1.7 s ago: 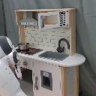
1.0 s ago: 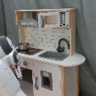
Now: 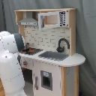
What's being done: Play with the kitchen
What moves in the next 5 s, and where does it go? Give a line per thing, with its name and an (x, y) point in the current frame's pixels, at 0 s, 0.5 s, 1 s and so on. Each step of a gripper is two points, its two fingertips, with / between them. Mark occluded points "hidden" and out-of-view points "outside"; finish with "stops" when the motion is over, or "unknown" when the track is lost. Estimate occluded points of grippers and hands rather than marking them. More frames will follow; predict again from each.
white robot gripper: (16, 83)/(10, 78) (13, 84)/(8, 79) (11, 85)/(5, 80) (8, 84)/(3, 80) (9, 81)/(3, 77) (9, 80)/(3, 76) (8, 79)/(3, 75) (8, 78)/(3, 74) (7, 77)/(2, 72) (7, 76)/(3, 71) (7, 76)/(3, 70)

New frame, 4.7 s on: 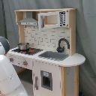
white robot gripper: (7, 76)/(3, 70) (8, 76)/(4, 69) (8, 76)/(5, 69) (8, 76)/(6, 68) (8, 75)/(7, 67) (7, 73)/(8, 65) (7, 71)/(8, 63) (7, 69)/(7, 60) (6, 66)/(6, 58) (5, 64)/(2, 56) (2, 61)/(0, 54)

